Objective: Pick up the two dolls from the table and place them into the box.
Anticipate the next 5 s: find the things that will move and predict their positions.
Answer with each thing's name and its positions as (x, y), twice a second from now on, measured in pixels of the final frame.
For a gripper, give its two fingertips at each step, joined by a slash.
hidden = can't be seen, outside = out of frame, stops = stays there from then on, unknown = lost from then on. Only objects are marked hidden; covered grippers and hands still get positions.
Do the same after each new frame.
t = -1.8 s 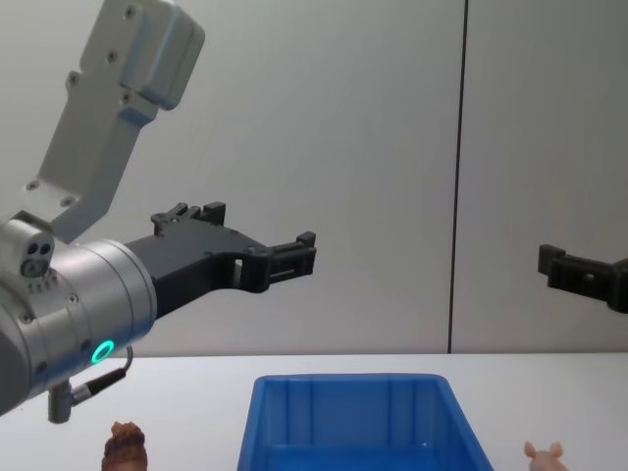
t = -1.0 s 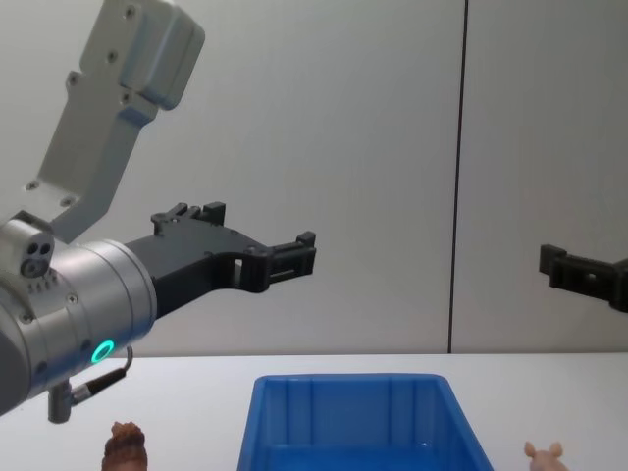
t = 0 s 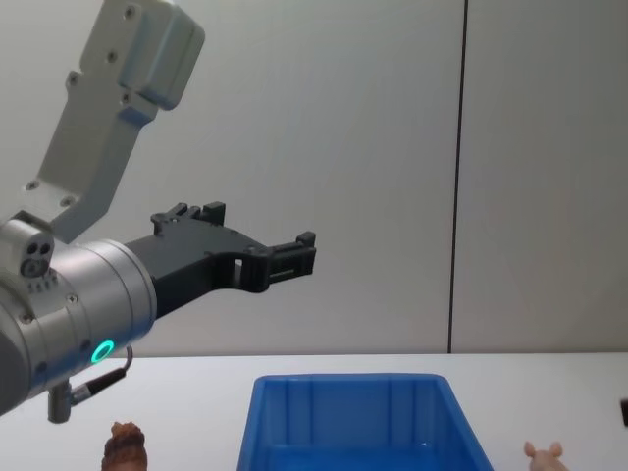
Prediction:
blue toy: hidden hidden hidden hidden hidden hidden (590, 336) (520, 330) (445, 354) hidden hidden
right gripper: (626, 412)/(626, 392) outside outside outside outside outside (590, 331)/(610, 322) (522, 327)/(543, 318) (444, 348)/(467, 339) (397, 372)/(434, 354) (421, 384)/(472, 360)

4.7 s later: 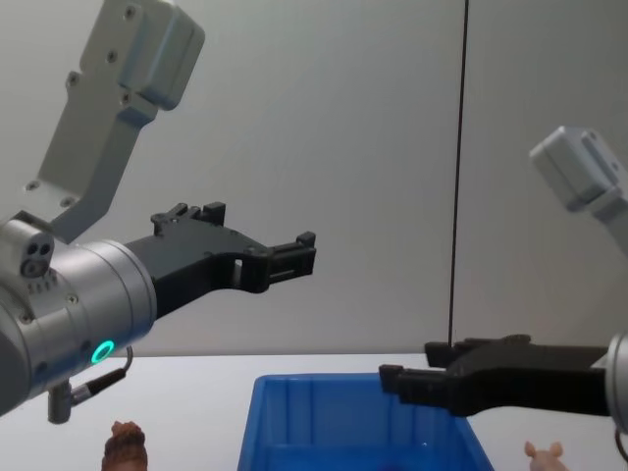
pink toy pig: (546, 461) (546, 461) (546, 461) (546, 461) (546, 461) (543, 461) (533, 463) (539, 456) (510, 412) (470, 360) (423, 403)
right gripper: (386, 378)/(432, 354) (444, 389)/(500, 364) (502, 400)/(567, 375) (523, 423)/(589, 406) (534, 450)/(600, 442) (543, 469)/(603, 469) (548, 469)/(575, 469) (543, 469)/(569, 459) (506, 421)/(532, 409) (461, 362)/(487, 350) (415, 338)/(449, 326)

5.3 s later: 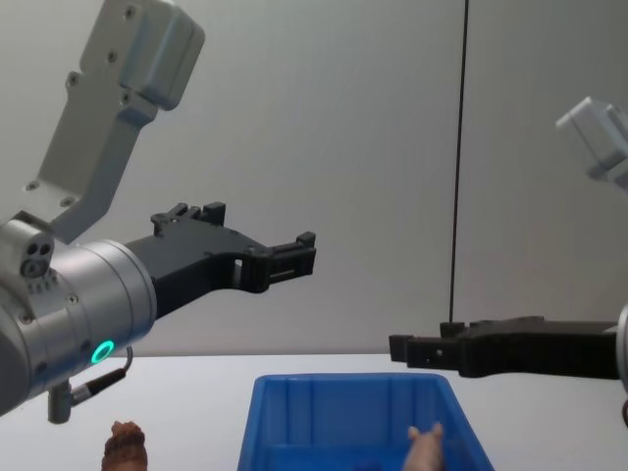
brown toy lion: (125, 451) (125, 451) (125, 451) (125, 451) (125, 451) (125, 451) (125, 451) (128, 450) (133, 449) (146, 434) (194, 364)
left gripper: (216, 210)/(308, 239) (216, 210)/(308, 239) (189, 228)/(283, 256) (161, 246)/(257, 273) (102, 324)/(204, 348) (73, 405)/(177, 430) (75, 445)/(175, 466) outside outside outside outside
right gripper: (395, 348)/(446, 334) (440, 334)/(505, 318) (480, 335)/(545, 319) (520, 337)/(585, 321) (533, 338)/(597, 321) stops

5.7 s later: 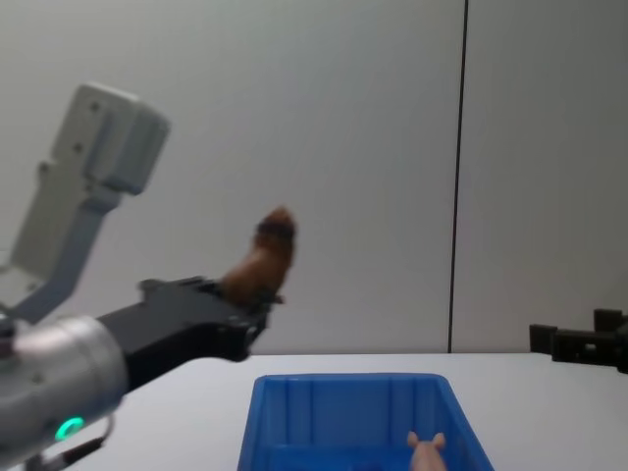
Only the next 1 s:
brown toy lion: (261, 266) (289, 372) (312, 456)
left gripper: (227, 284)/(264, 296) (268, 273)/(326, 295) (301, 265)/(376, 294)

